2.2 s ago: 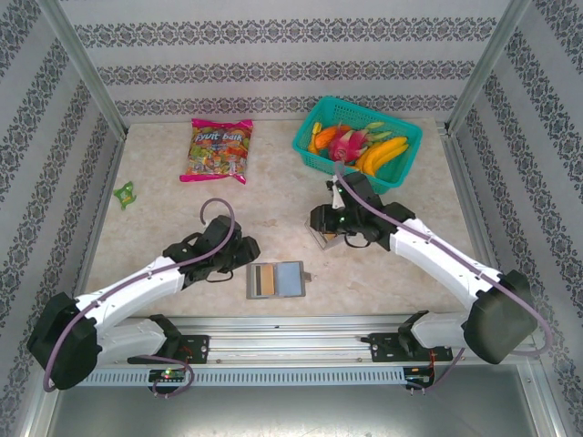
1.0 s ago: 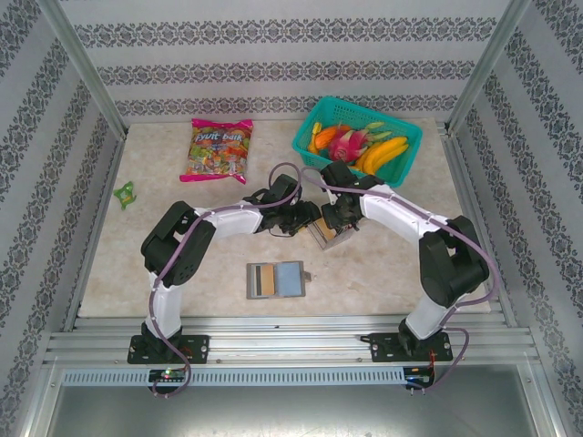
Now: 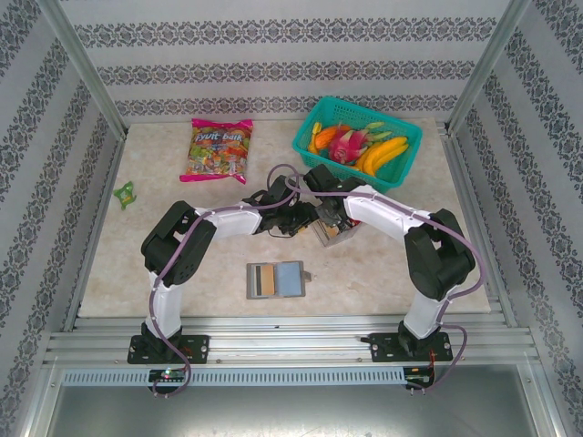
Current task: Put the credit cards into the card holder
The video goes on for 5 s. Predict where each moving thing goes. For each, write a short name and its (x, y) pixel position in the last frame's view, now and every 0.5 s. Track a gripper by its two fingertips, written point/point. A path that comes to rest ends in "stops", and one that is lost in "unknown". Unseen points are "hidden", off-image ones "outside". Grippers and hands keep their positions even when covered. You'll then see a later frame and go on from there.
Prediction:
black credit card: hidden hidden hidden hidden (337, 221) (338, 213) (339, 202) (333, 196) (330, 193) (329, 190) (309, 207)
robot's left gripper: (306, 225)/(317, 218) (306, 225)/(317, 218) (307, 227)/(317, 220) (307, 227)/(317, 220) (307, 227)/(318, 220) (305, 225)/(316, 218) (304, 220)/(317, 212) (317, 197)/(324, 187) (320, 192)/(323, 187) (322, 189)/(323, 186) (313, 197)/(313, 197)
robot's right gripper: (336, 215)/(343, 211) (334, 215)/(344, 210) (336, 216)/(344, 212) (339, 210)/(344, 207) (341, 209)/(341, 209) (342, 209)/(343, 209) (344, 205)/(345, 205) (341, 195)/(341, 195) (339, 188)/(340, 188) (339, 189)/(340, 189) (339, 197)/(341, 199)

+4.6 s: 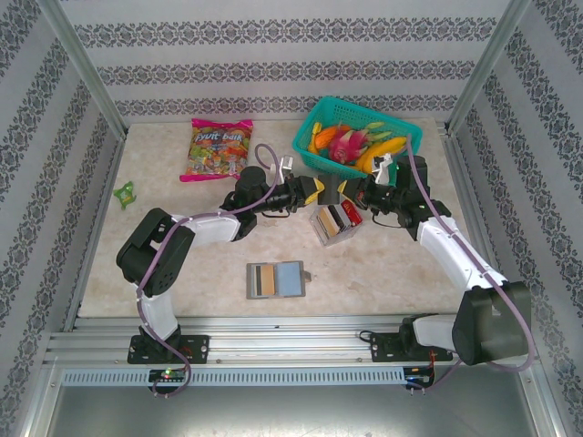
black credit card: (329, 189) (304, 211) (268, 263) (270, 273) (272, 277) (276, 274) stops
robot's left gripper: (322, 188)/(323, 186) (301, 209)/(301, 209) (264, 261)/(265, 260) (264, 272)/(265, 272) (268, 275)/(269, 275) (273, 270)/(273, 270) (272, 271)/(273, 271) (269, 272)/(270, 272) (270, 271)/(270, 271) (275, 268)/(275, 268) (276, 268)/(277, 268)
robot's right gripper: (339, 189)/(340, 190) (336, 207)/(339, 210) (311, 267)/(319, 270) (305, 270)/(313, 273) (305, 271)/(311, 273) (306, 272)/(307, 272) stops

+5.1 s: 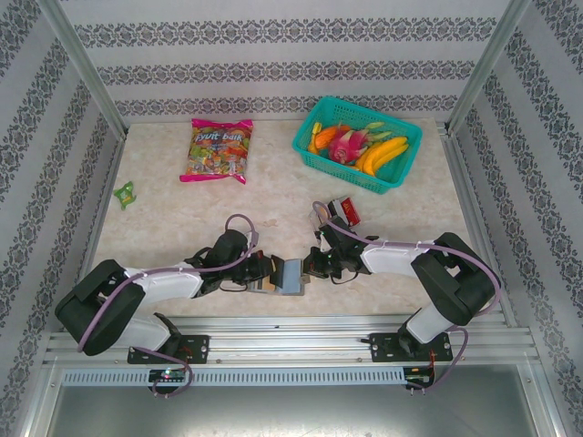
black credit card: (277, 271) (275, 274) (277, 275) (277, 275) (278, 275) (279, 275) (281, 275) (284, 268) (283, 271) (289, 272) (290, 272)
robot's left gripper: (274, 269)/(275, 269) (271, 273)/(272, 273) (272, 273)/(273, 273) (274, 273)/(274, 273) (275, 273)/(275, 273) (272, 275)/(272, 275) (276, 273)/(277, 273) (281, 266)/(282, 265) (280, 270)/(280, 269) (285, 270)/(285, 270) (283, 272)/(287, 271)
robot's right gripper: (304, 271)/(304, 271) (304, 271)/(304, 272) (310, 263)/(318, 264) (293, 274)/(296, 274) (303, 276)/(304, 276) (304, 275)/(305, 275) (308, 272)/(309, 272) stops

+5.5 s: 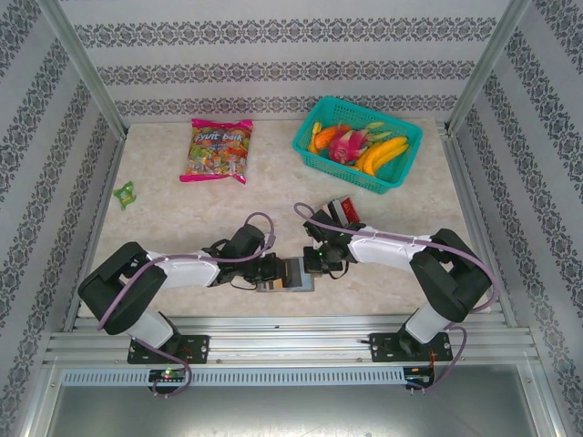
robot's left gripper: (283, 274)/(287, 273) (276, 272)/(282, 270) (282, 273)/(285, 273) (289, 274)/(293, 273) (282, 271)/(290, 271) (270, 262)/(283, 261) (302, 223)/(317, 218) (312, 223)/(325, 217) stops
robot's right gripper: (310, 269)/(311, 269) (310, 269)/(311, 269) (310, 269)/(311, 269) (309, 269)/(311, 269) (317, 264)/(321, 264) (333, 246)/(342, 246) (348, 202)/(363, 204) (340, 205)/(353, 208) (333, 205)/(345, 209) stops

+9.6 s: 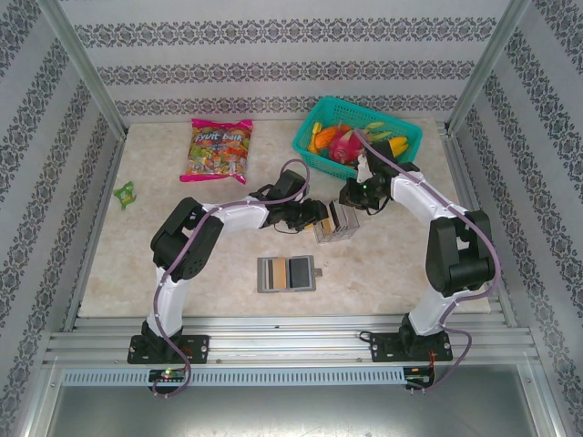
robot's right gripper: (340, 203)/(344, 204) (339, 202)/(342, 203) (344, 202)/(345, 202) (349, 202)/(350, 202) (344, 203)/(346, 204) (342, 202)/(344, 203) (347, 202)/(348, 202) (355, 205)/(355, 205) (350, 205)/(351, 206) (345, 204)/(347, 205) (351, 204)/(351, 204)

